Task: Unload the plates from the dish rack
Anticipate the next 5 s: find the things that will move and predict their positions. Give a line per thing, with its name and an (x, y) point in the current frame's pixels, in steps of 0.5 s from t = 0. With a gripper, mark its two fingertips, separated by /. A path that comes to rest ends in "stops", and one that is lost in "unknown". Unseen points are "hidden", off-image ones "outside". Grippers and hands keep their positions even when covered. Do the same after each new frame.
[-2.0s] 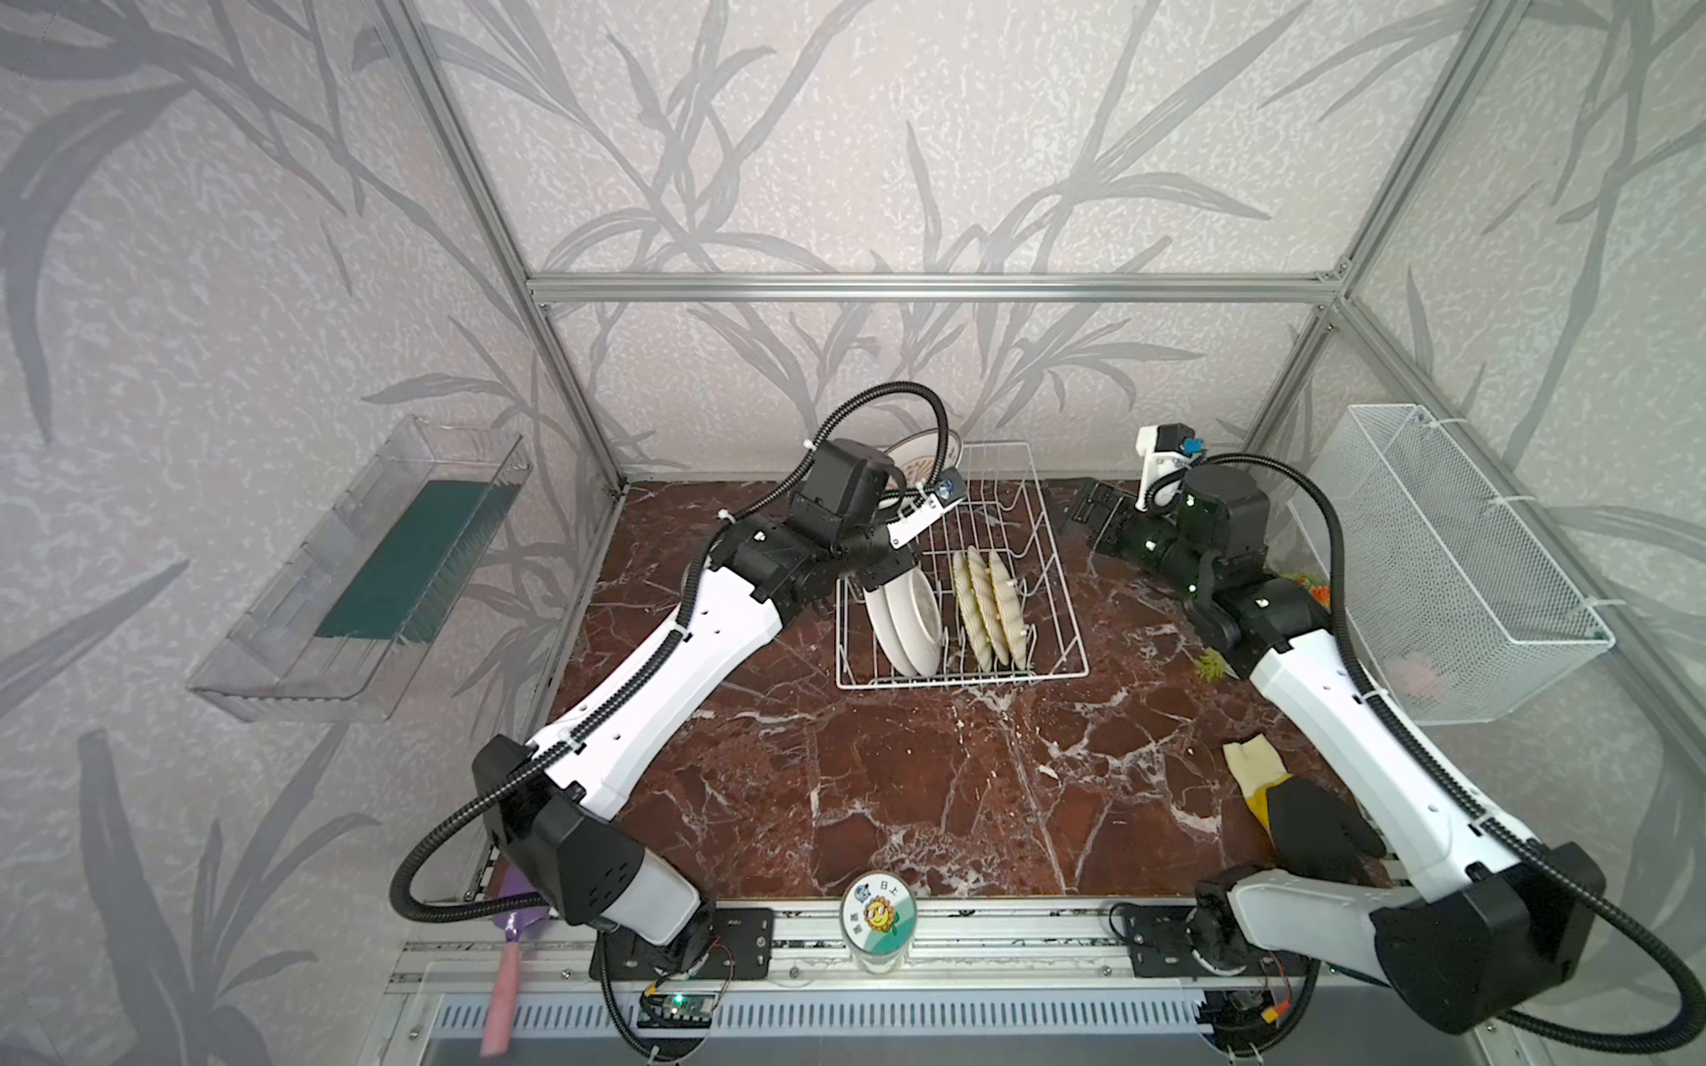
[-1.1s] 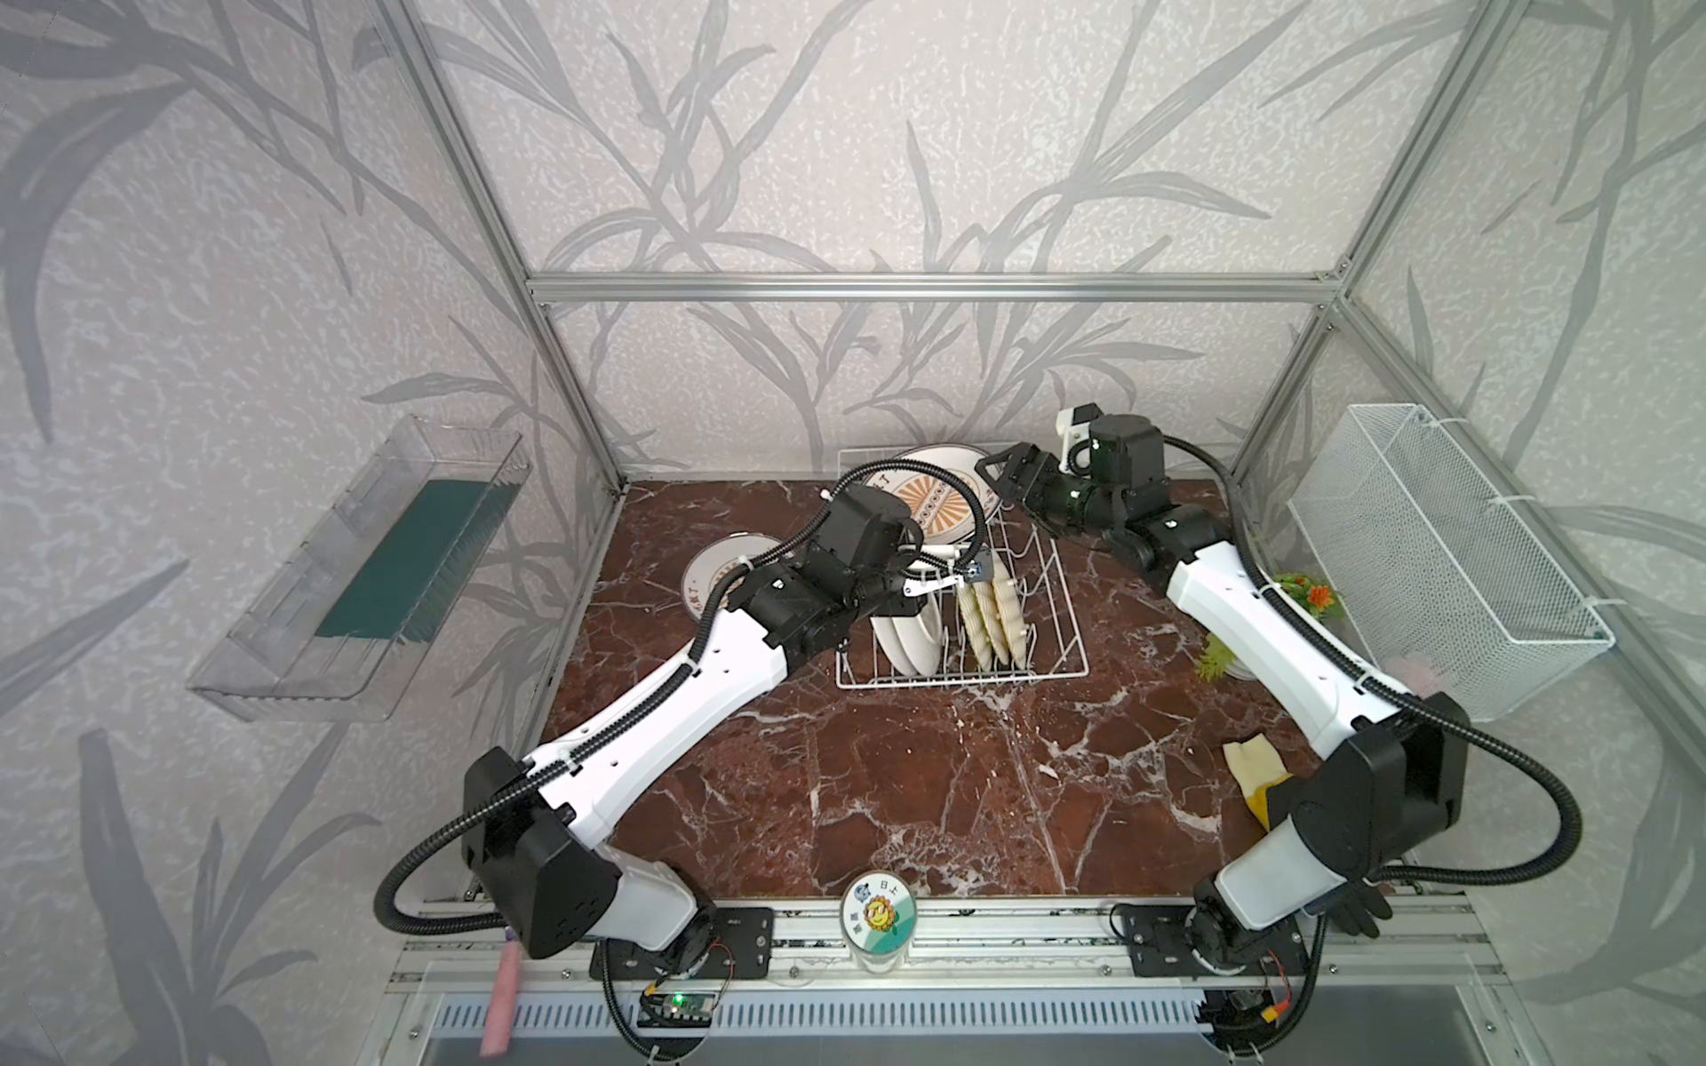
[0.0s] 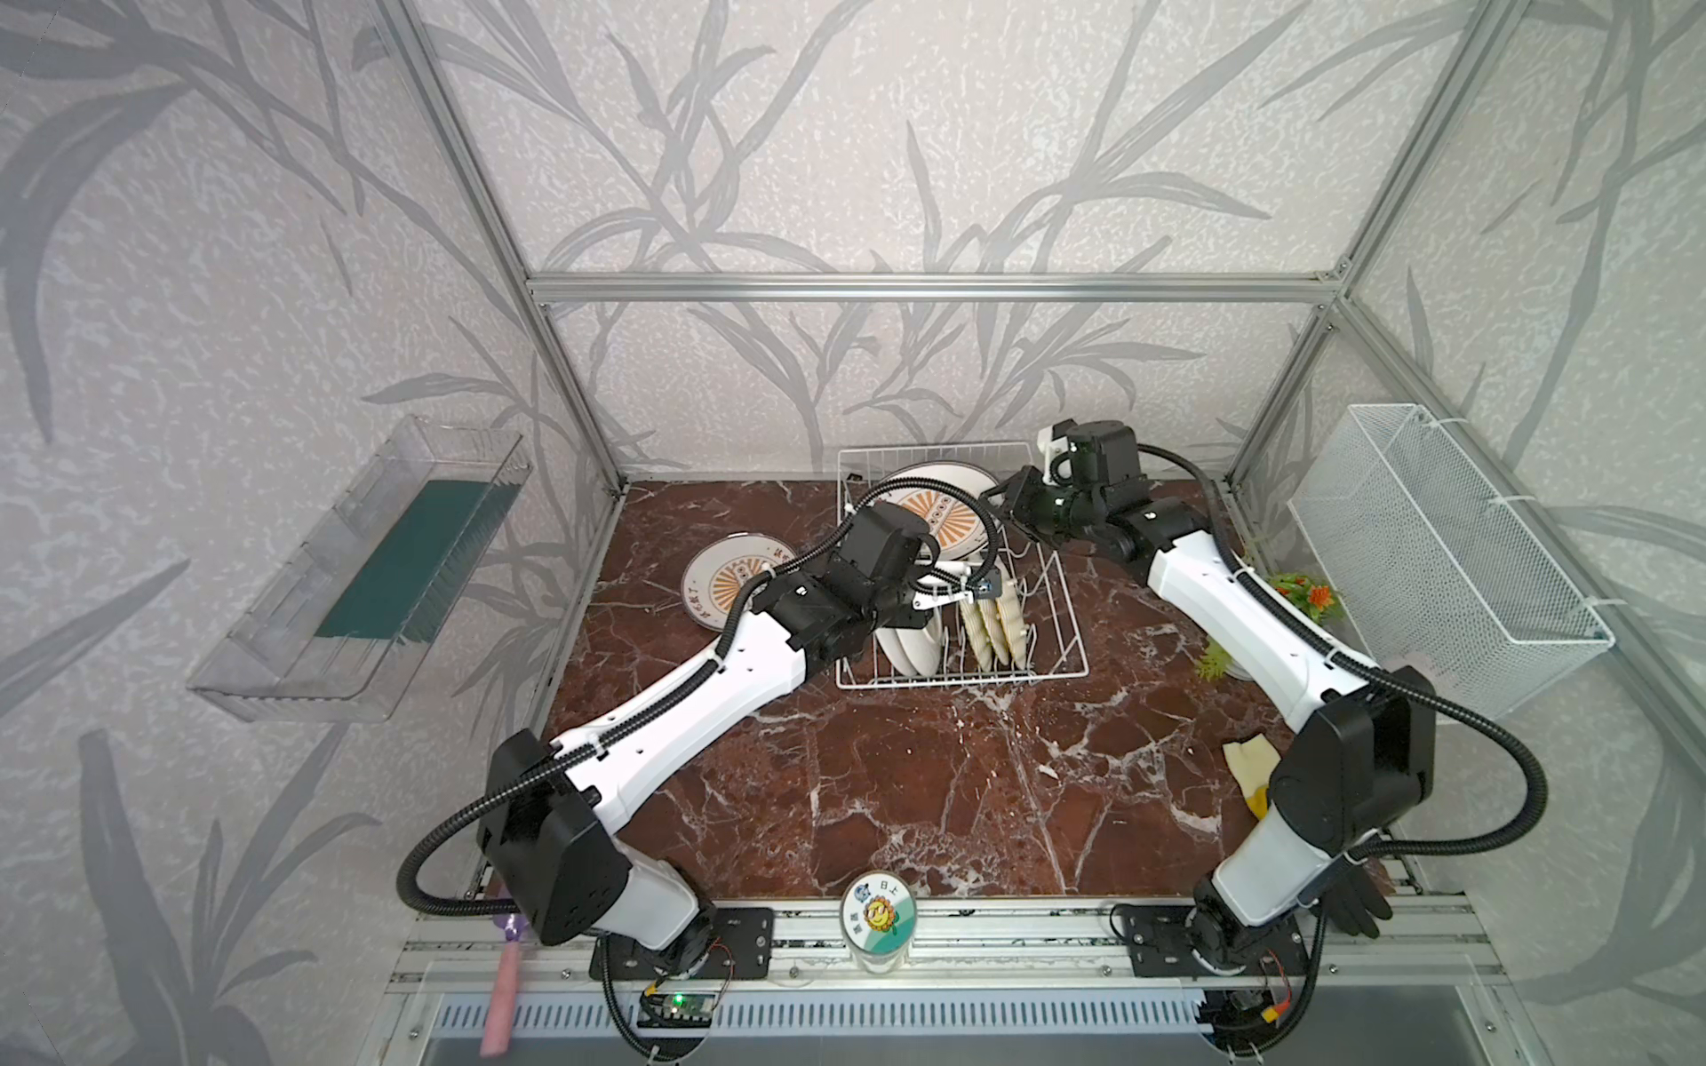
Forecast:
white plate with orange sunburst: (933, 512) (933, 512) (957, 512) (1006, 493) (1006, 497) (999, 504) (992, 508) (989, 509) (989, 514) (978, 501) (842, 464)
left gripper: (909, 533)/(914, 544) (914, 528)/(922, 552) (912, 530)/(922, 554) (886, 537)/(895, 559) (905, 528)/(910, 547) (931, 516)/(933, 531) (944, 508)/(944, 520) (940, 507)/(940, 518) (938, 509)/(938, 520) (925, 501)/(925, 509) (800, 482)/(800, 493)
right gripper: (984, 493)/(992, 506) (989, 498)/(992, 506) (1010, 505)/(1013, 513) (1062, 486)/(1064, 494) (1061, 483)/(1064, 492) (1053, 484)/(1055, 494) (1045, 483)/(1048, 494) (1039, 481)/(1043, 493) (1032, 485)/(1037, 498) (1042, 493)/(1050, 517) (1034, 546)/(1050, 576)

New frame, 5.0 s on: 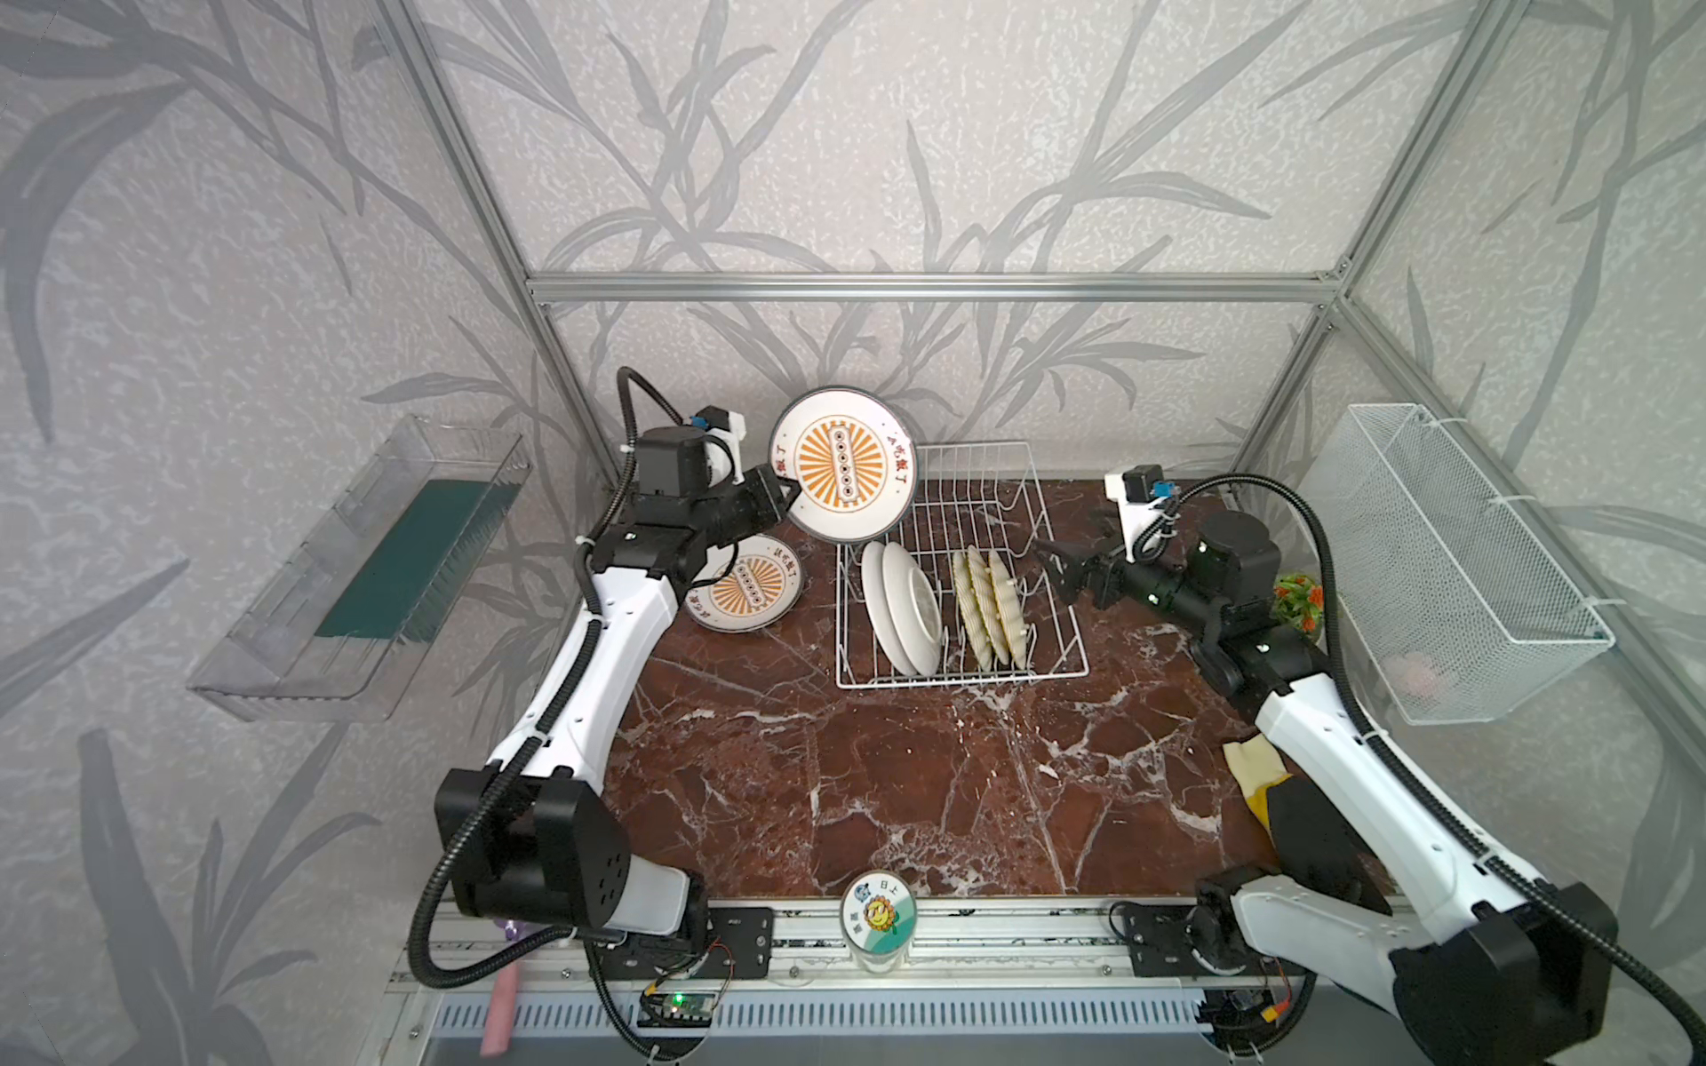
white plate with orange sunburst: (842, 464) (805, 498) (768, 532) (739, 563) (740, 570) stops
left gripper: (800, 482)/(800, 493) (766, 519)/(766, 528) (733, 555)/(733, 563) (709, 586)/(708, 594) (712, 592)/(710, 600) (708, 594)/(708, 602) (709, 596)/(707, 606) (717, 593)/(708, 609) (720, 588)/(706, 612) (715, 588)/(698, 617) (730, 562)/(713, 592)
right gripper: (1034, 546)/(1050, 576) (1021, 559)/(1038, 590) (1008, 571)/(1025, 604) (997, 581)/(1016, 616) stops

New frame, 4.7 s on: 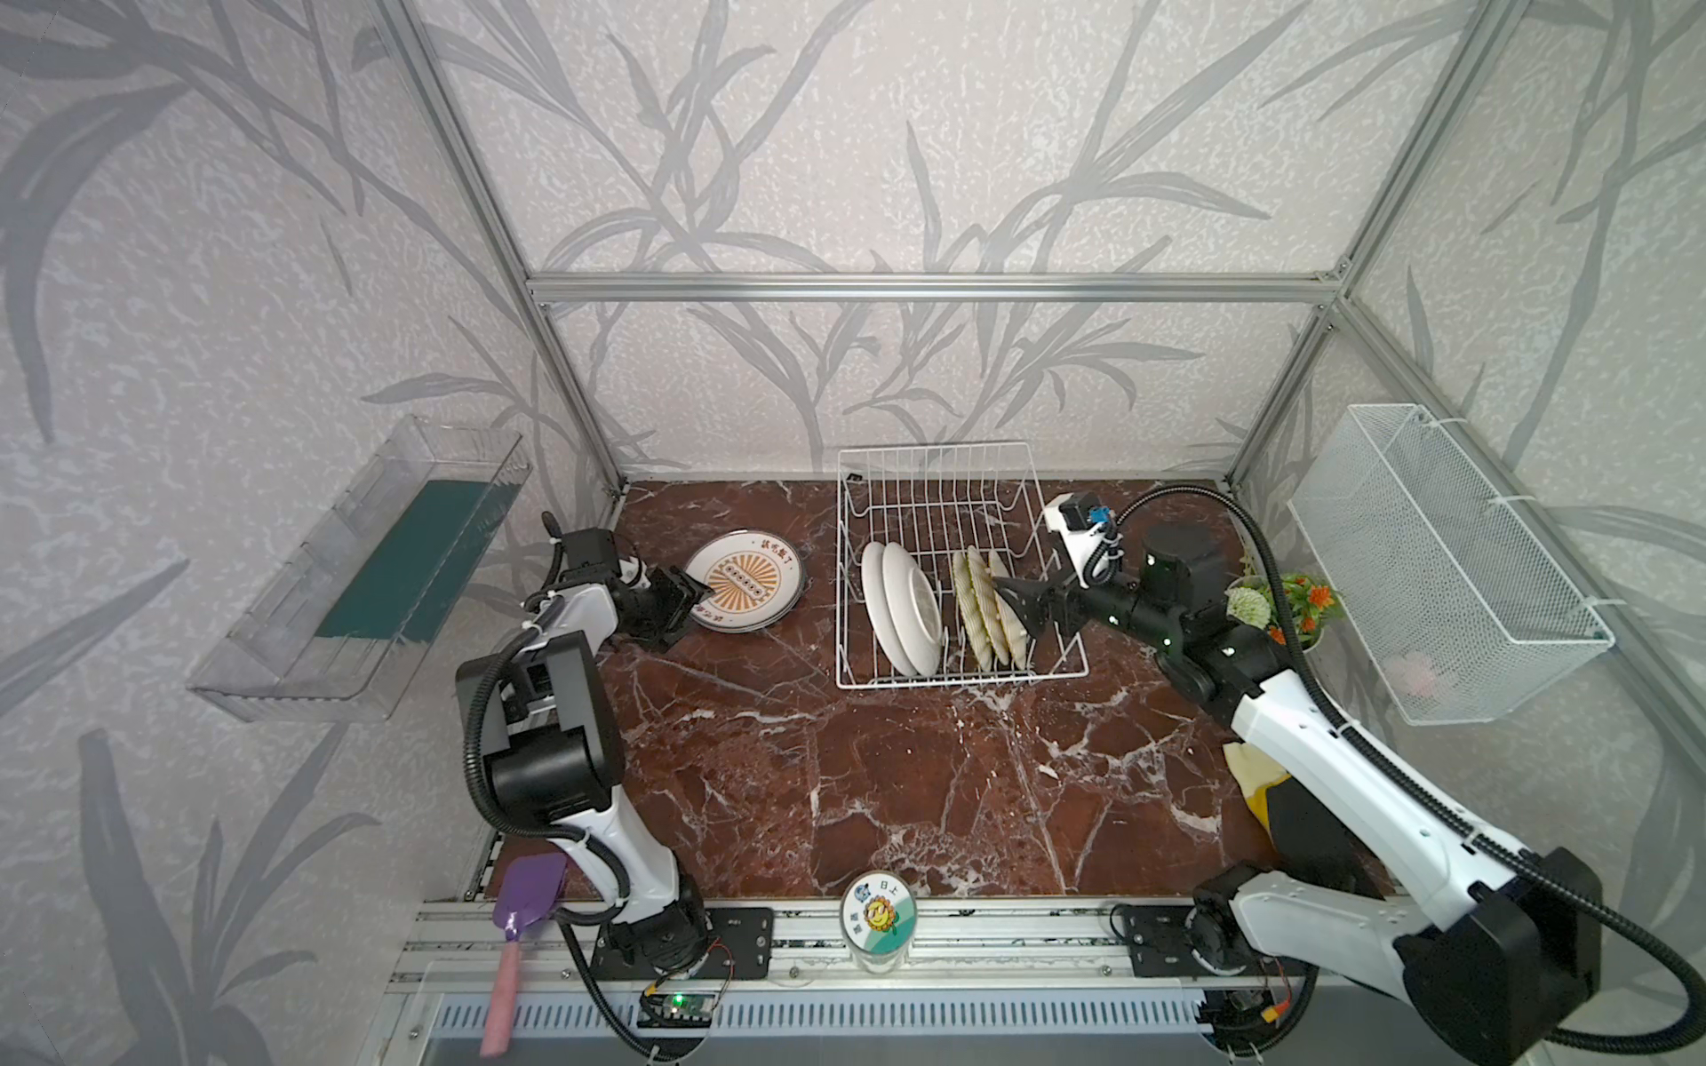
left gripper: (712, 586)/(693, 618) (743, 546)/(727, 574) (792, 519)/(777, 542) (853, 544)/(841, 563) (873, 569)/(860, 583) (879, 584)/(866, 593) (884, 591)/(873, 603) (889, 589)/(879, 601) (893, 586)/(885, 597) stops

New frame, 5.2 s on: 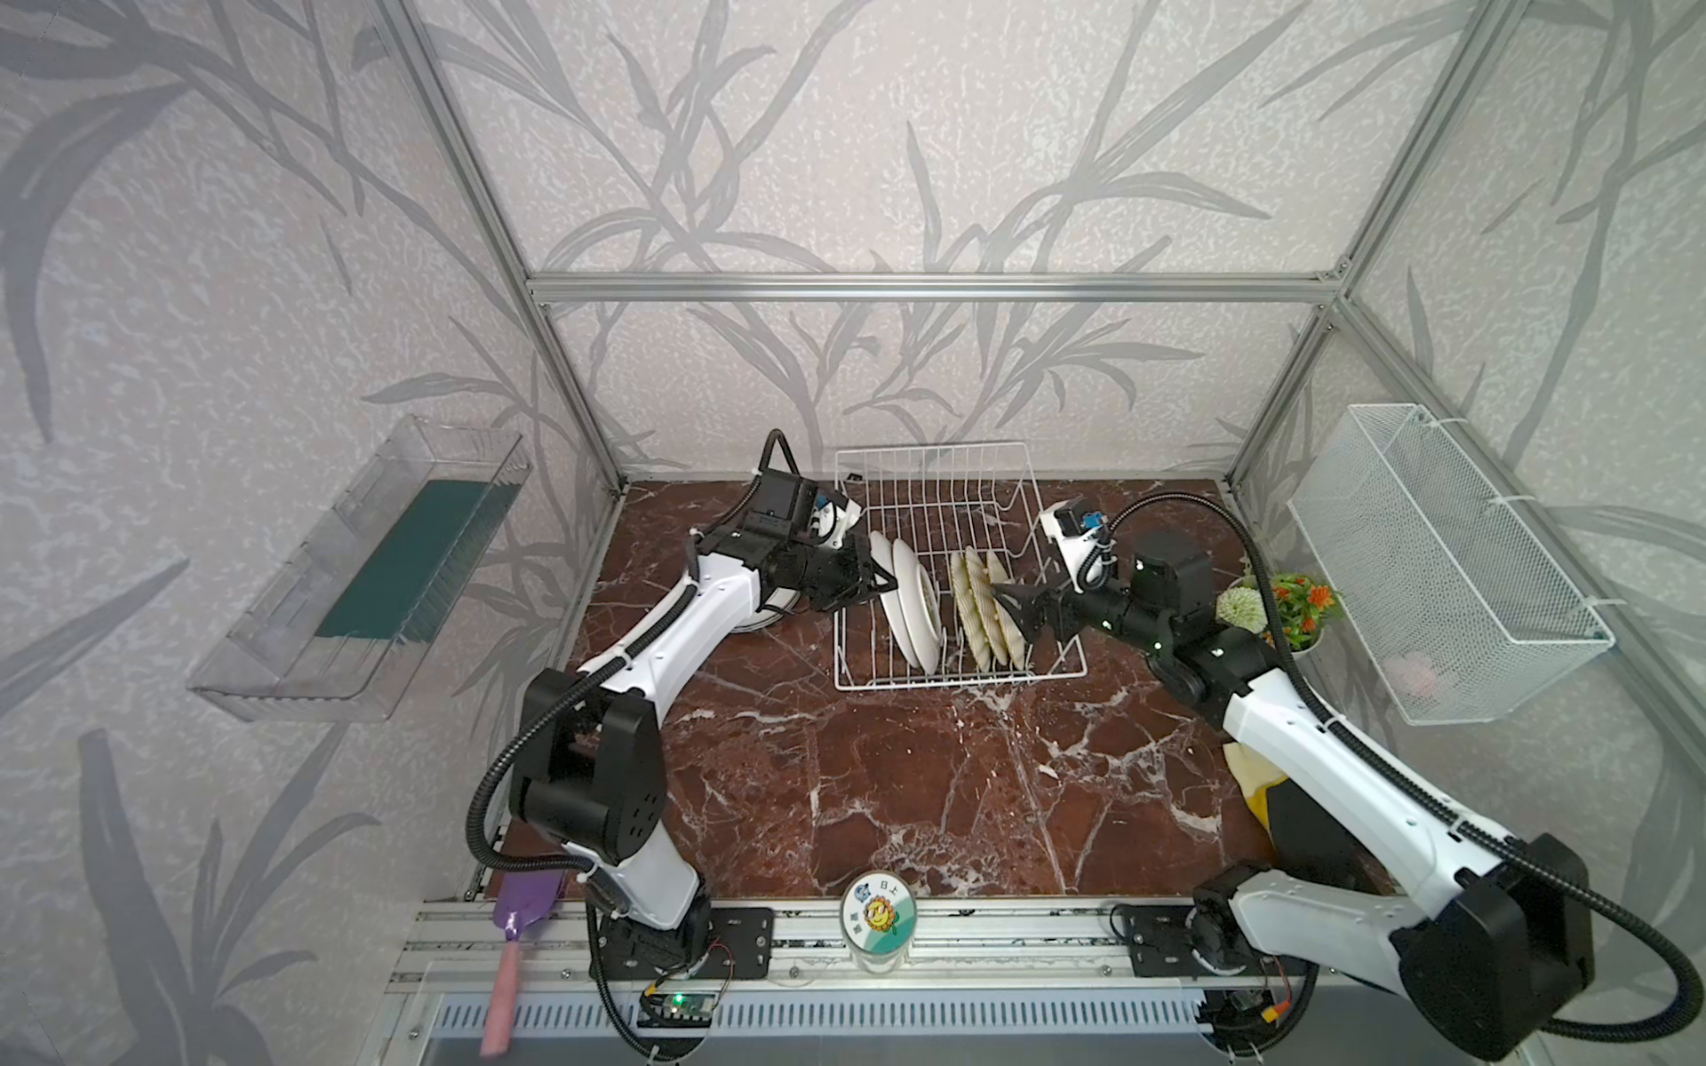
white plate with red characters: (893, 597) (885, 594) (893, 586) (904, 589) (901, 584) (897, 578) (893, 573) (876, 560) (861, 545) (848, 511) (838, 469)
left gripper: (896, 581)/(890, 589) (890, 578)/(882, 586) (893, 568)/(885, 576) (904, 570)/(896, 581) (901, 562)/(893, 573) (897, 557)/(890, 567) (893, 552)/(888, 562) (880, 544)/(872, 555) (866, 530)/(858, 541) (854, 504)/(846, 515) (846, 480)/(838, 491)
right gripper: (992, 586)/(1013, 621) (992, 586)/(1013, 621) (994, 586)/(1013, 621) (994, 586)/(1013, 621) (992, 586)/(1013, 621) (992, 588)/(1013, 622) (992, 589)/(1013, 624) (992, 589)/(1013, 624) (992, 589)/(1013, 624) (999, 581)/(1019, 615) (1037, 541)/(1049, 573)

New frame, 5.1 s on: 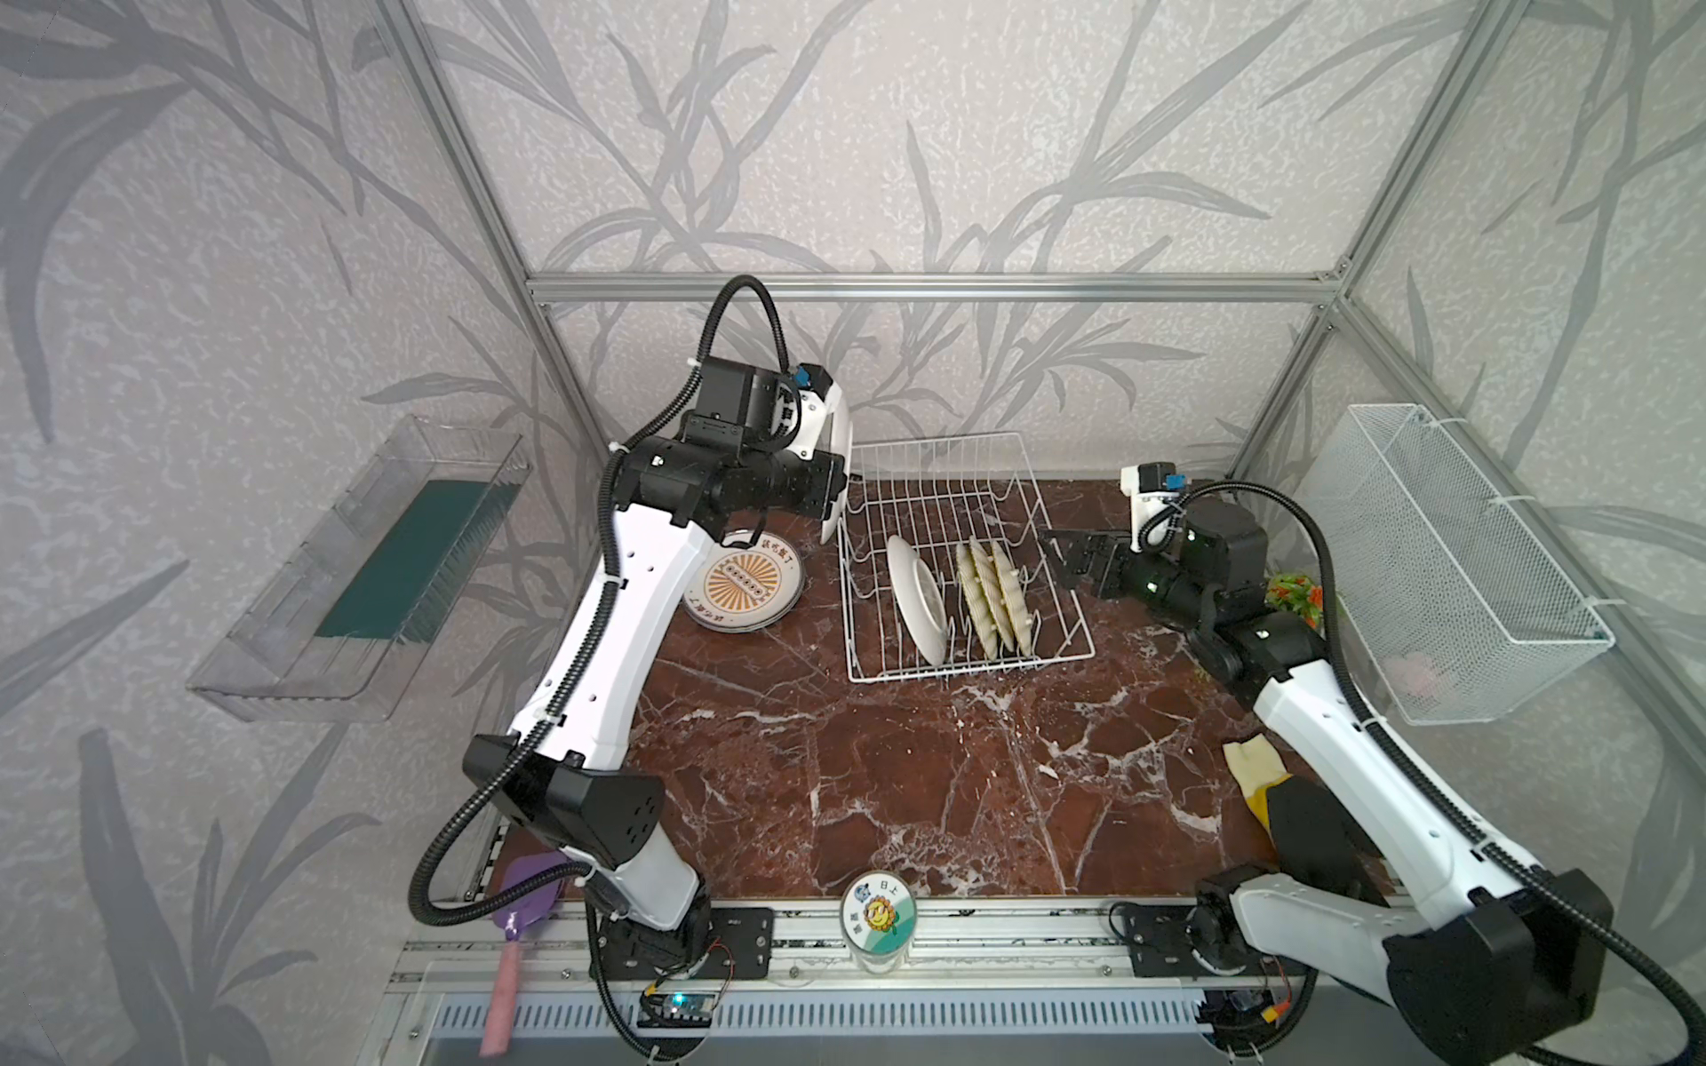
white plate with red characters: (837, 464) (881, 475) (924, 487) (954, 502) (964, 512) (963, 516) (960, 520) (956, 523) (978, 511) (1007, 503) (1013, 521)
left gripper: (845, 477)/(837, 488) (870, 504)/(875, 513) (895, 520)/(904, 528) (913, 526)/(920, 536) (919, 534)/(924, 544) (920, 538)/(925, 548) (920, 537)/(925, 552) (920, 536)/(925, 555) (908, 544)/(919, 567) (900, 542)/(910, 567) (911, 511)/(906, 540)
right gripper: (1042, 536)/(1053, 568) (1057, 517)/(1066, 546) (1072, 500)/(1074, 527) (1069, 479)/(1066, 505) (1024, 480)/(1034, 506) (1004, 494)/(1016, 513) (1001, 504)/(1009, 517) (998, 511)/(1005, 521) (1026, 503)/(1030, 511) (1060, 494)/(1062, 503) (1063, 503)/(1066, 514)

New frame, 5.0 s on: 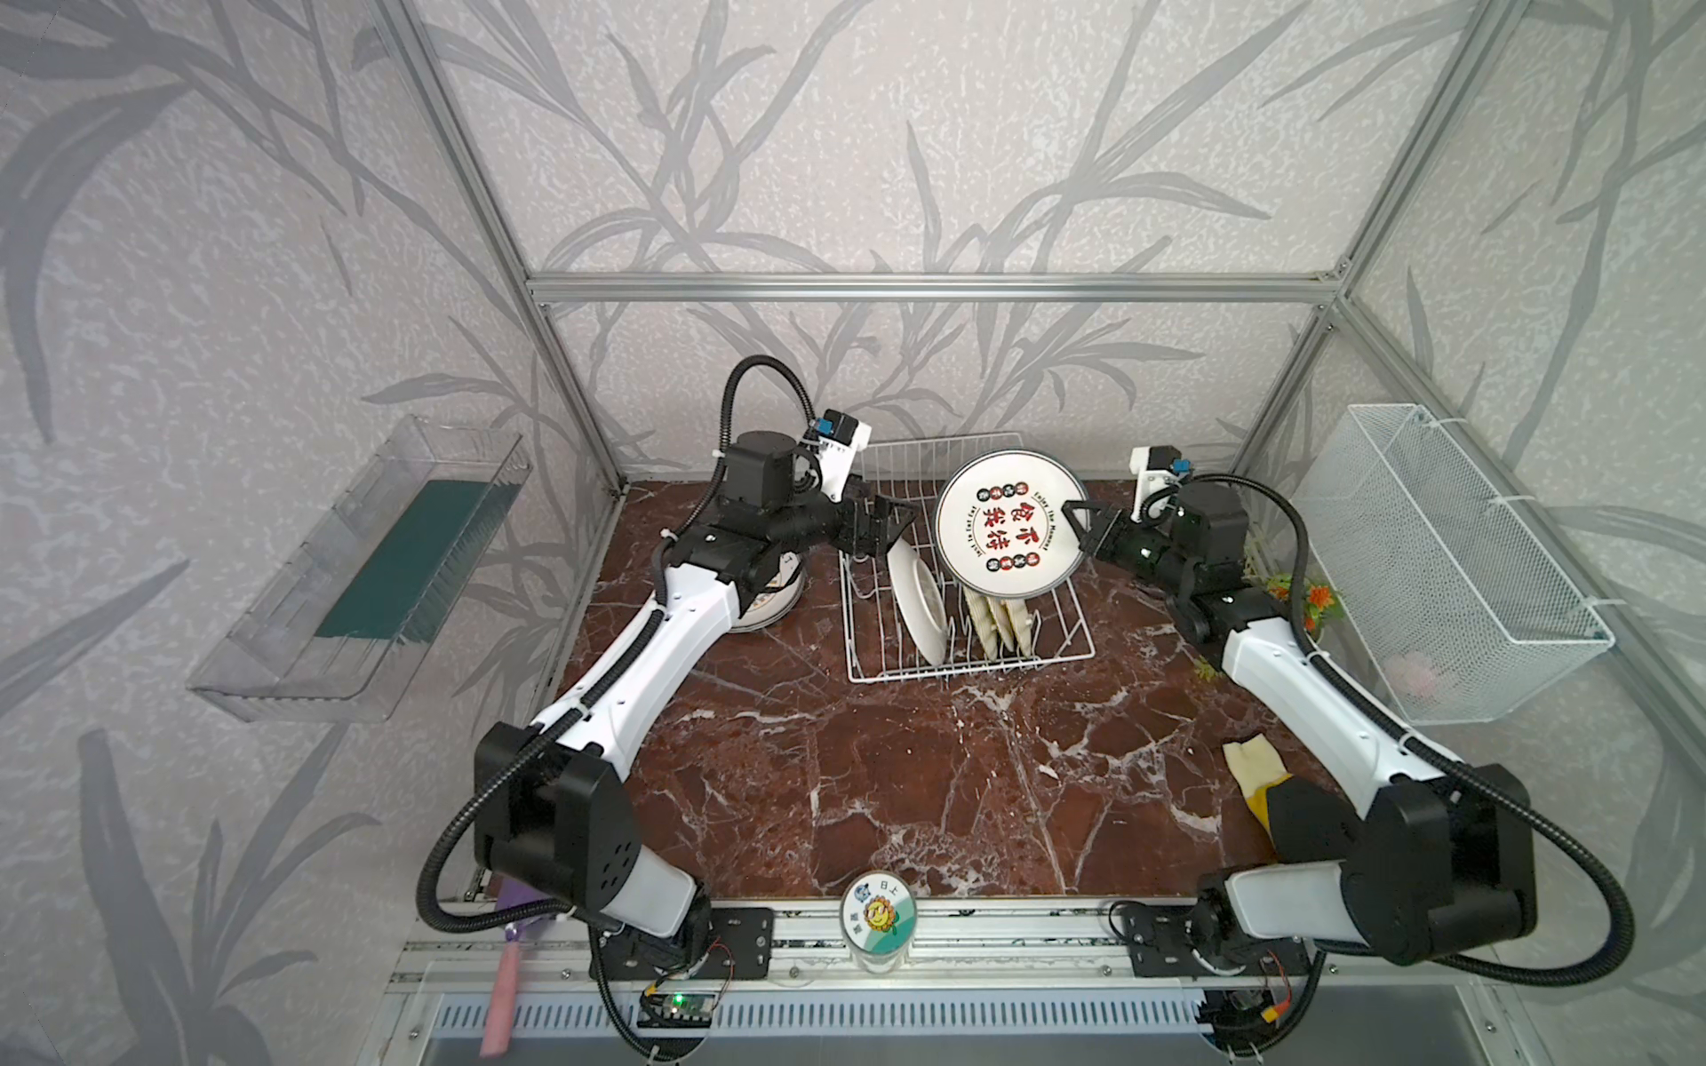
white plate with red characters: (1013, 522) (1001, 519) (990, 520) (984, 523) (980, 524) (978, 528) (965, 525) (848, 474) (761, 528) (736, 552) (738, 554)
left gripper: (912, 509)/(906, 538) (927, 517)/(923, 540) (936, 521)/(933, 537) (934, 517)/(932, 530) (932, 514)/(931, 525) (933, 512)/(933, 522) (920, 512)/(917, 522) (805, 480)/(802, 490) (727, 542)/(724, 553) (702, 568)/(701, 579) (706, 572)/(703, 583)
right gripper: (1064, 504)/(1066, 514) (1052, 495)/(1055, 506) (1041, 493)/(1044, 502) (1035, 496)/(1037, 504) (1031, 496)/(1034, 506) (1024, 496)/(1032, 512) (1029, 509)/(1040, 536) (1018, 565)/(1037, 594) (984, 593)/(1009, 625) stops

